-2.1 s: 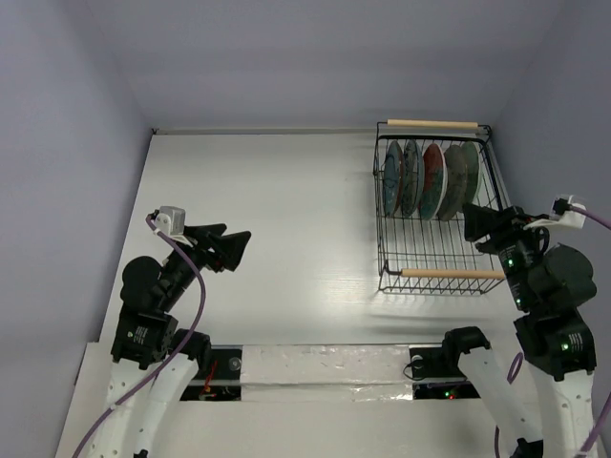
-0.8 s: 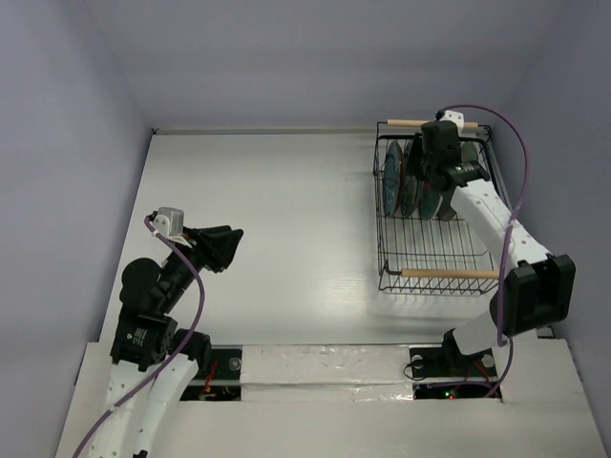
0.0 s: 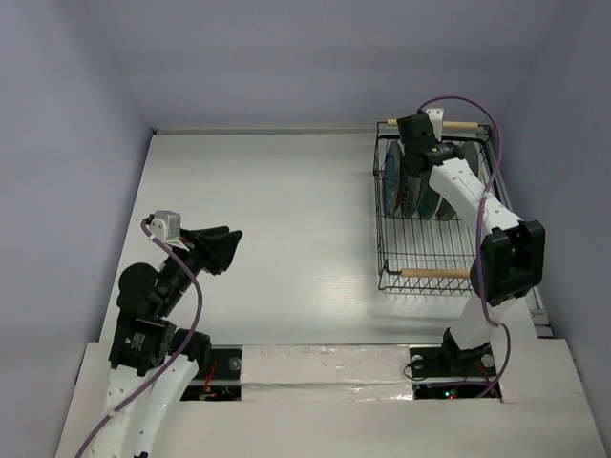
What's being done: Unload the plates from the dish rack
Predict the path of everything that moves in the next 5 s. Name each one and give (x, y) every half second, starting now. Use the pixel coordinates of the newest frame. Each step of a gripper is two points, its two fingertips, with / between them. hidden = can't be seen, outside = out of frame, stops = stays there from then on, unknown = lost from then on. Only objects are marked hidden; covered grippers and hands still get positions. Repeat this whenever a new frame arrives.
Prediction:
white plate with blue floral rim: (411, 178) (426, 160) (387, 137) (306, 163) (259, 209) (261, 213) (269, 222) stops
left gripper: (227, 228)/(242, 233) (226, 228)/(241, 233) (223, 227)/(238, 232) (218, 227)/(234, 230) stops
right gripper: (409, 172)/(417, 173) (423, 159)/(429, 160) (400, 140)/(406, 143) (329, 159)/(333, 165) (277, 200)/(281, 205) (280, 207)/(284, 212) (293, 223)/(298, 232) (293, 224)/(305, 228) (347, 168)/(353, 183) (391, 172)/(404, 175) (386, 173)/(398, 176)

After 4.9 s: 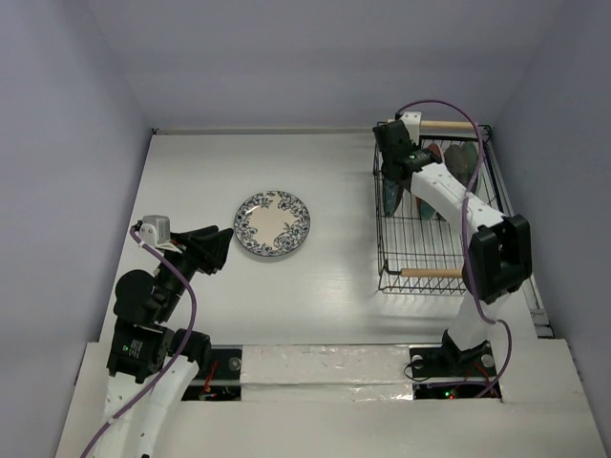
dark teal plate: (393, 178) (399, 175) (419, 156) (351, 133) (268, 200) (263, 203) (265, 211) (271, 220) stops
right gripper: (385, 174)/(397, 177) (391, 171)/(399, 173) (412, 158)/(418, 160) (371, 135)/(376, 142) (286, 194)/(290, 198) (280, 198)/(284, 203) (280, 208)/(285, 213) (280, 220)/(297, 225) (286, 230)/(301, 230) (314, 206)/(326, 209) (428, 171)/(441, 178)

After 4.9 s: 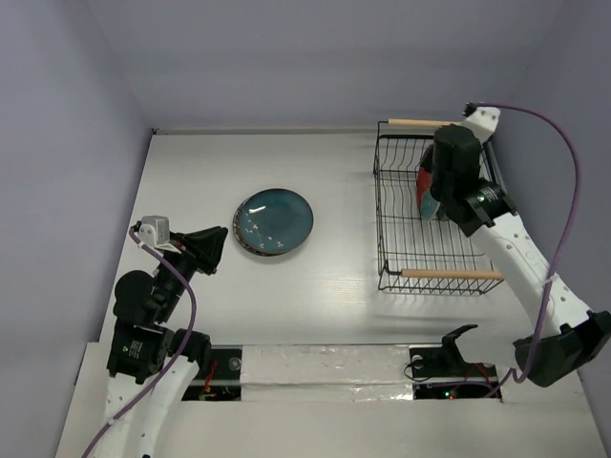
grey reindeer plate: (453, 182) (453, 182) (449, 180) (452, 169) (441, 155) (334, 157) (268, 203) (266, 207) (268, 212) (276, 216) (281, 218)
red plate with teal flower: (432, 181) (432, 181) (428, 177) (422, 171) stops
black wire dish rack with wooden handles: (442, 206) (442, 206) (434, 202) (423, 196) stops
right gripper: (426, 170)/(439, 177) (438, 176)/(450, 181) (445, 178)/(454, 181) (451, 174)/(456, 177) (441, 170)/(446, 174) (353, 161)/(358, 167) (285, 199)/(291, 203) (284, 204)/(289, 208) (283, 210)/(294, 212) (288, 216)/(304, 216) (292, 220)/(308, 219)

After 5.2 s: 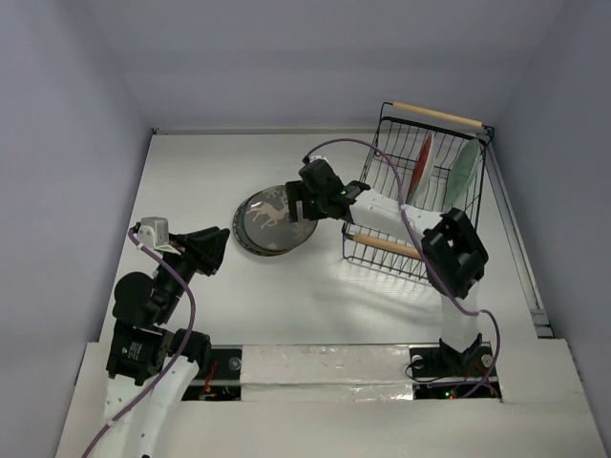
red plate with teal flower: (420, 170) (420, 170) (423, 171) (426, 176) (428, 177) (428, 177) (428, 177) (430, 177) (432, 171) (346, 158) (278, 208)
black wire dish rack with wooden handles: (420, 195) (420, 195) (423, 196) (432, 201) stops
right gripper: (291, 220)/(307, 219) (313, 209)/(324, 211) (335, 226)/(345, 227) (358, 235)/(368, 236) (384, 212)/(396, 216) (421, 178)/(434, 185) (423, 176)/(434, 181) (425, 175)/(432, 178) (431, 167)/(437, 171) (368, 151)/(373, 158) (298, 194)/(303, 198)

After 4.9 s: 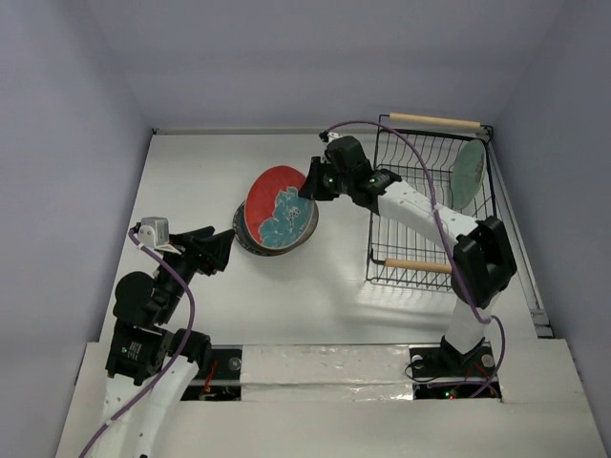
light green flower plate: (468, 175) (468, 175) (468, 175) (468, 175) (468, 175) (468, 175) (468, 175) (466, 175) (465, 172) (469, 140) (325, 162)
left gripper: (213, 228)/(234, 231) (213, 228)/(234, 231) (213, 228)/(234, 231) (215, 228)/(235, 231) (221, 232)/(231, 235) (222, 236)/(233, 241) (221, 238)/(235, 242) (221, 238)/(235, 242) (221, 238)/(234, 242) (221, 237)/(233, 241) (217, 234)/(232, 239)
right gripper: (299, 194)/(304, 198) (293, 199)/(299, 203) (302, 197)/(317, 201) (335, 187)/(347, 190) (442, 170)/(455, 176) (451, 174)/(464, 179) (456, 175)/(469, 179) (453, 176)/(463, 179) (455, 173)/(462, 176) (467, 162)/(472, 166) (345, 168)/(350, 173)

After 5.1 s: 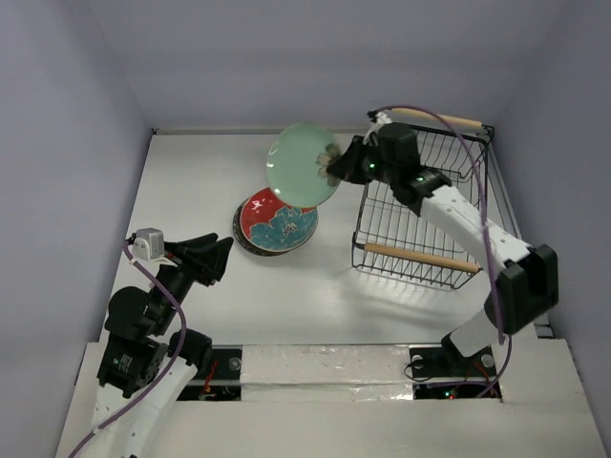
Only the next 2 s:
light green flower plate: (304, 165) (275, 204) (279, 212) stops
right gripper: (327, 169)/(332, 175) (296, 202)/(302, 206) (293, 210)/(307, 214) (295, 216)/(315, 216) (381, 172)/(396, 203)

